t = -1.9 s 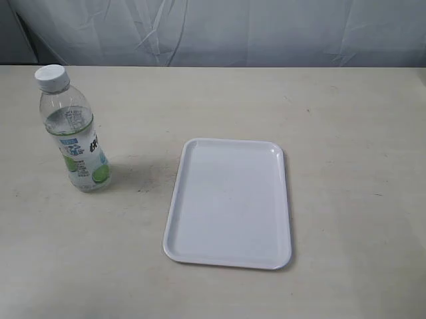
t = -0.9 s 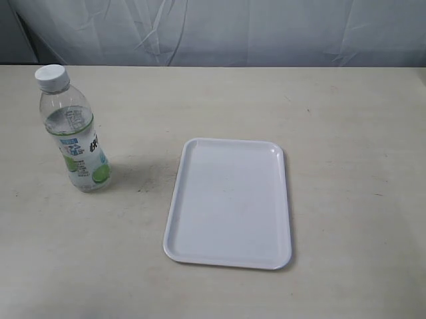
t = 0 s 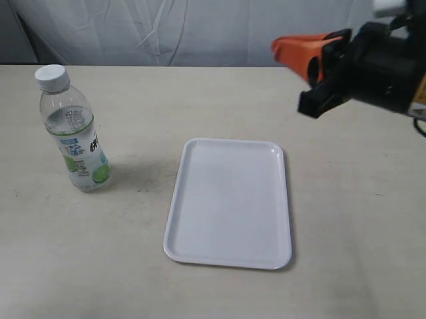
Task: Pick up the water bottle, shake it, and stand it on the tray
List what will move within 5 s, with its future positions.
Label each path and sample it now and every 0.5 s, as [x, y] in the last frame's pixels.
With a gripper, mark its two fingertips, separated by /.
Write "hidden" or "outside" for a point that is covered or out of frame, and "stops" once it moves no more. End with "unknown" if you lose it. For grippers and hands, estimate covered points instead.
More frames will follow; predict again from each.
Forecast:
clear water bottle with white cap: [73, 133] [73, 133] [73, 133] [73, 133] [73, 133] [72, 133] [68, 135] [72, 133] [78, 128] [99, 70] [146, 52]
robot's right gripper: [279, 45]/[279, 45] [168, 112]/[193, 86] [83, 133]/[129, 84] [38, 119]/[89, 75] [25, 130]/[73, 90] [3, 163]/[47, 114] [18, 161]/[64, 116] [35, 148]/[71, 120] [46, 130]/[84, 117] [69, 68]/[110, 49] [134, 92]/[180, 67]

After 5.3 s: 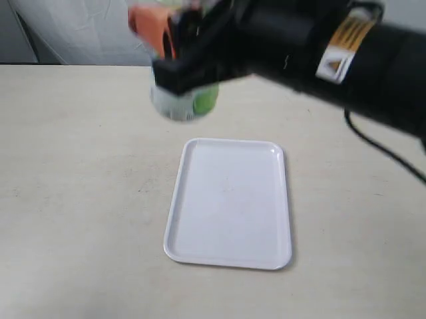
clear water bottle with white cap: [174, 41] [200, 126] [217, 178] [290, 84] [271, 86] [277, 82] [266, 101] [245, 136] [242, 156] [240, 157] [238, 158]
robot's right gripper: outside [164, 140]/[202, 109] [182, 190]/[217, 161] [250, 84]/[295, 77] [230, 85]/[274, 79] [242, 91]/[284, 76] [236, 46]/[284, 30] [212, 144]/[247, 127] [213, 158]/[247, 144] [202, 163]/[252, 141] [195, 142]/[250, 115]

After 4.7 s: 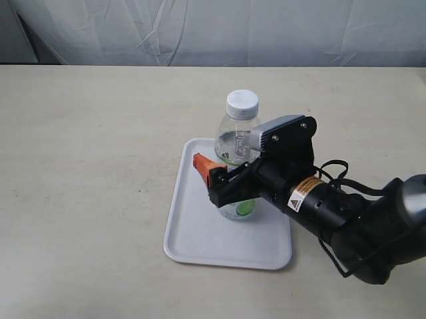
robot's right gripper: [198, 161]/[249, 136] [201, 120]/[260, 92] [211, 56]/[284, 26] [289, 39]/[294, 38] [300, 37]/[304, 36] outside outside outside outside stops

